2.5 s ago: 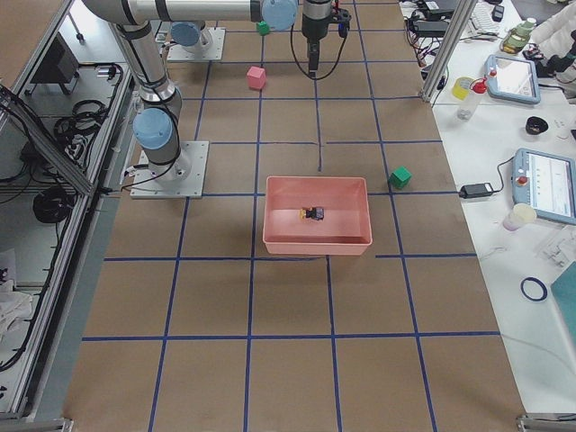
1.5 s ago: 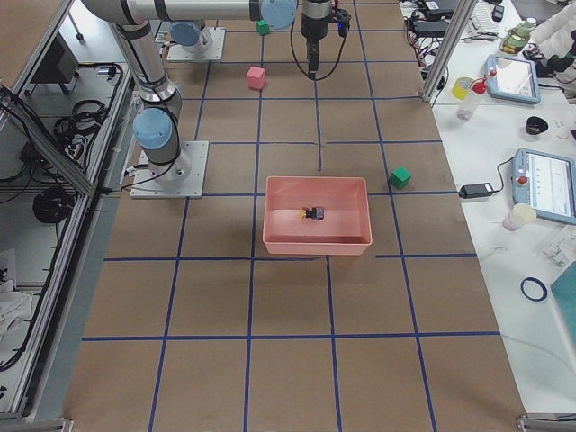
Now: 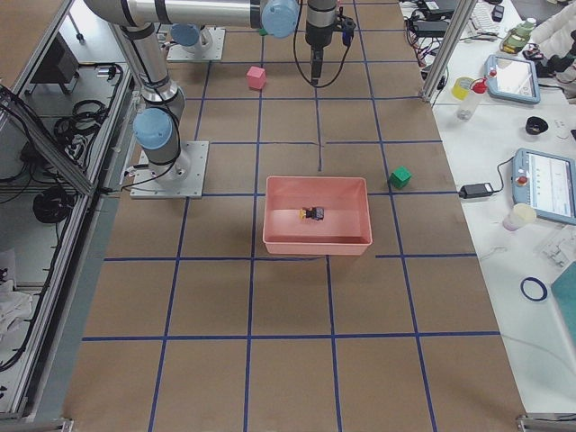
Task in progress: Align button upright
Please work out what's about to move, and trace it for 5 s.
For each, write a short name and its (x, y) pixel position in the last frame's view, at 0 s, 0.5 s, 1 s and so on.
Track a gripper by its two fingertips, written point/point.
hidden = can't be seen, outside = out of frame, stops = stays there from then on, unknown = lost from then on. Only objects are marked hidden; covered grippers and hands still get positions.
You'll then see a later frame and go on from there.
robot's right gripper: (315, 65)/(314, 83) (327, 100)/(323, 119) (337, 135)/(334, 154) (331, 165)/(328, 184) (323, 185)/(318, 204) (317, 198)/(311, 218) (314, 204)/(309, 223) (307, 210)/(304, 221) (309, 209)/(307, 217) (315, 201)/(315, 201) (318, 197)/(316, 207)

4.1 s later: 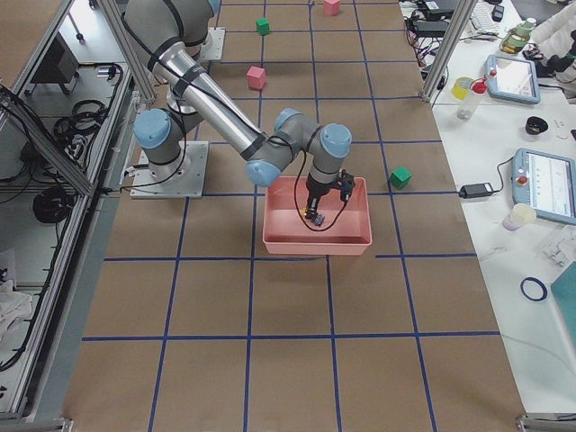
black push button with yellow cap: (313, 216) (314, 217) (314, 217) (314, 218) (314, 218) (314, 219) (314, 219) (316, 217) (319, 212) (325, 198) (336, 154)
robot's right gripper: (309, 208)/(308, 214) (316, 199)/(316, 200) (317, 196)/(314, 210) (313, 195)/(308, 217) (310, 199)/(306, 221) (306, 201)/(302, 223) (303, 205)/(299, 226) (300, 214)/(298, 224) (302, 210)/(299, 219) (312, 198)/(310, 208) (335, 155)/(335, 164)

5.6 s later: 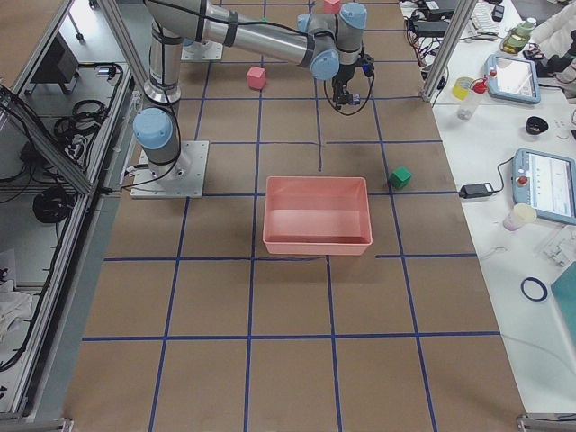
black push button with yellow cap: (350, 99) (346, 92) (343, 85) (339, 85) (336, 88) (334, 90) stops
robot's left gripper: outside outside outside outside outside outside outside/(318, 7) (309, 10)/(311, 24) (306, 26)/(308, 38) (304, 37)/(306, 49) (302, 49)/(304, 60)
robot's right gripper: (336, 103)/(338, 110) (332, 96)/(335, 103) (331, 87)/(333, 94) (327, 88)/(329, 95) (324, 92)/(326, 98) (322, 92)/(325, 99) (321, 82)/(328, 96) (319, 80)/(325, 94) (321, 75)/(326, 92) (317, 68)/(322, 84) (319, 70)/(323, 86)

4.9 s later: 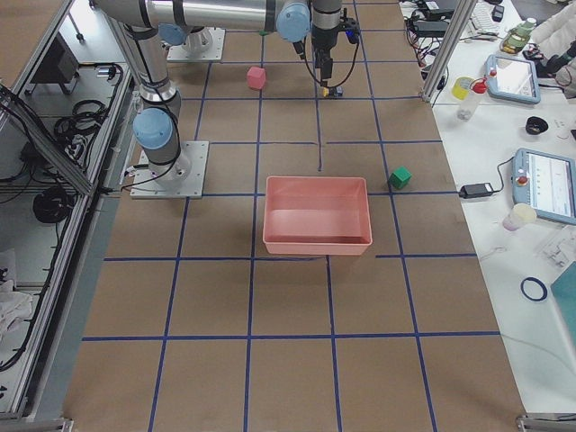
robot's left gripper: (302, 47)/(304, 59) (308, 59)/(310, 69) (321, 69)/(322, 80) (326, 73)/(326, 85) (327, 78)/(328, 90) (327, 82)/(327, 94) (327, 86)/(327, 97) (327, 89)/(328, 96) (332, 84)/(332, 90) (331, 78)/(331, 84) (318, 75)/(321, 79)

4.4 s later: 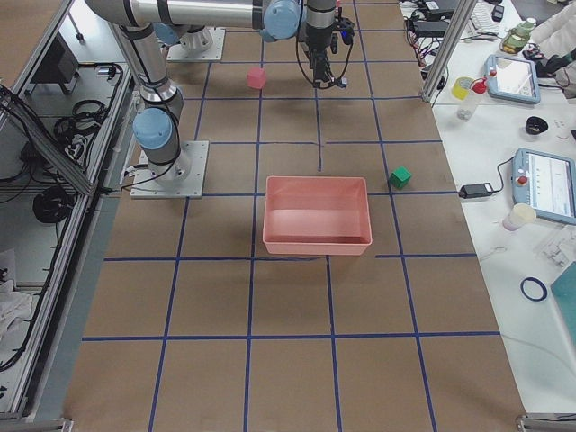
black push button with yellow cap: (339, 82) (332, 83) (324, 85) (316, 86) (314, 87) (315, 90) stops
robot's left gripper: (332, 79)/(332, 85) (321, 74)/(323, 79) (311, 77)/(317, 80) (312, 82)/(320, 84) (311, 83)/(319, 85) (312, 84)/(320, 86) (313, 85)/(321, 87) (312, 85)/(322, 87) (313, 73)/(332, 76) (315, 49)/(330, 53) (309, 17)/(316, 24)

